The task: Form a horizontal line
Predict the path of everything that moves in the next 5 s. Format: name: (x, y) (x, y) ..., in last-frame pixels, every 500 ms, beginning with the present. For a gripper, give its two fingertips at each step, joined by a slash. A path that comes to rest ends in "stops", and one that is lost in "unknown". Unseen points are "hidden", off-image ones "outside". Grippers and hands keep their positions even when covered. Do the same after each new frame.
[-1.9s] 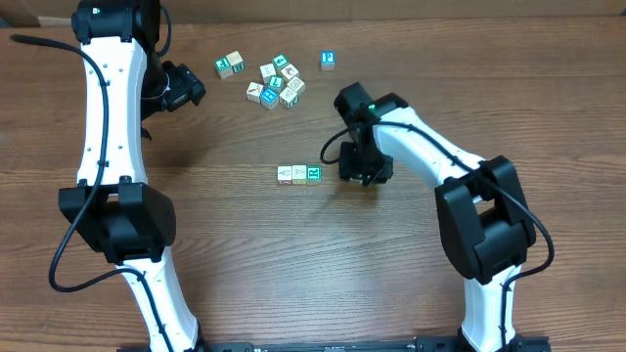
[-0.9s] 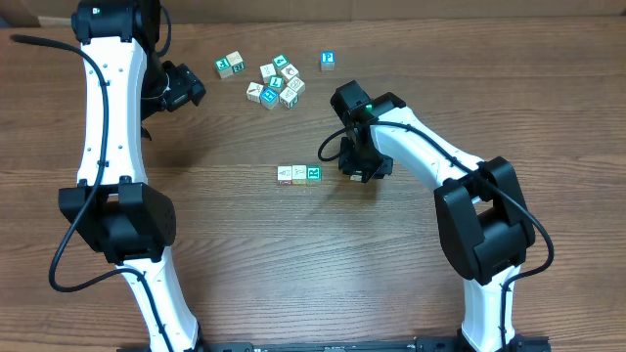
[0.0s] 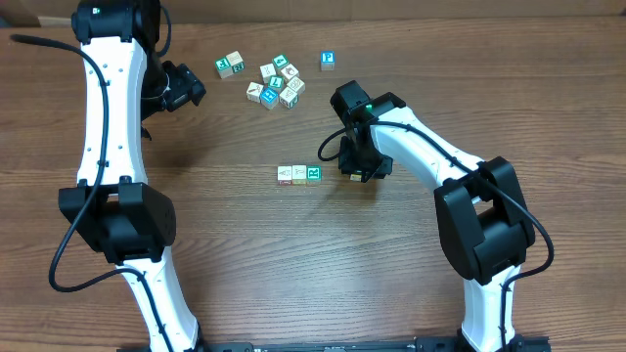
yellow block: (357, 172) (357, 172) (357, 172) (357, 172) (354, 173) (346, 176) (340, 177) stops
robot's right gripper: (353, 171)/(370, 172) (354, 168)/(368, 169) (353, 169)/(369, 170) (353, 168)/(368, 169) (356, 170)/(365, 171) (342, 174)/(351, 175) (338, 174)/(348, 175) (338, 176)/(347, 176) (337, 174)/(346, 174) stops

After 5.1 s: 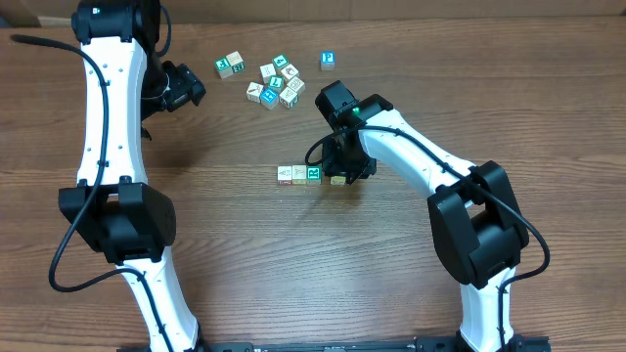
robot's right gripper: (332, 173)/(350, 173) (335, 153)/(354, 153) (365, 163)/(365, 163) (358, 177)/(358, 177) (355, 181)/(355, 181) (349, 177)/(349, 177) (343, 179)/(343, 179) (344, 181)/(344, 181) (352, 188)/(352, 188) (355, 192)/(355, 192) (344, 203)/(344, 203)

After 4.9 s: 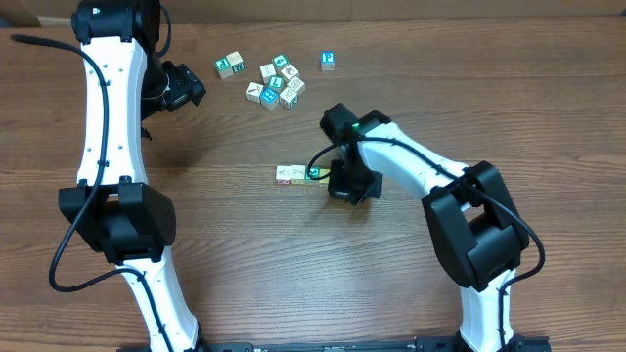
robot's right gripper: (349, 200)/(349, 200) (336, 202)/(336, 202) (332, 198)/(332, 198) (330, 195)/(330, 195) (355, 192)/(355, 192) (355, 168)/(398, 174) (355, 168)/(398, 174) (360, 165)/(402, 172) (374, 117)/(423, 130) (426, 73)/(490, 79) (468, 110)/(533, 98)

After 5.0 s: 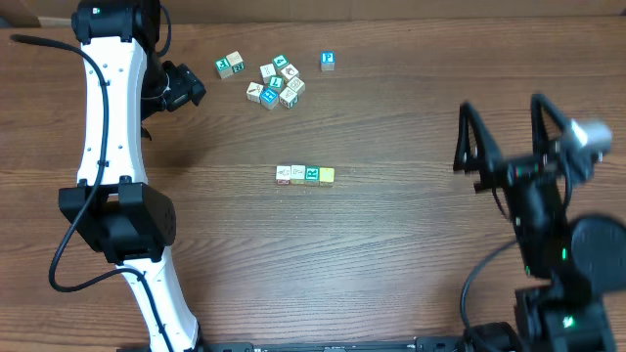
robot's left gripper: (153, 135)/(195, 106) (153, 135)/(195, 106) (153, 135)/(195, 106) (153, 135)/(195, 106) (153, 135)/(195, 106) (153, 135)/(195, 106) (153, 135)/(195, 106) (153, 135)/(195, 106) (163, 127)/(209, 98) (222, 123)/(278, 104) (256, 131)/(313, 120)
robot's right gripper: (468, 110)/(533, 98) (468, 180)/(530, 163) (479, 202)/(541, 187) (443, 194)/(493, 189) (440, 198)/(489, 194) stops

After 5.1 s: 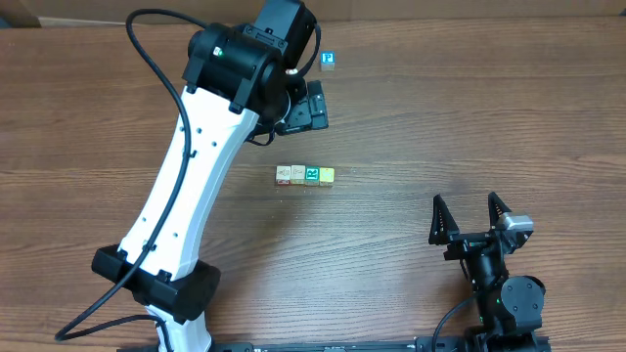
robot's left gripper: (254, 131)/(312, 119) (252, 136)/(304, 125) (261, 135)/(310, 123) (270, 141)/(316, 130) (249, 157)/(291, 147) (223, 173)/(261, 163) (203, 183)/(244, 174) (188, 201)/(229, 192) (182, 209)/(229, 205) stops

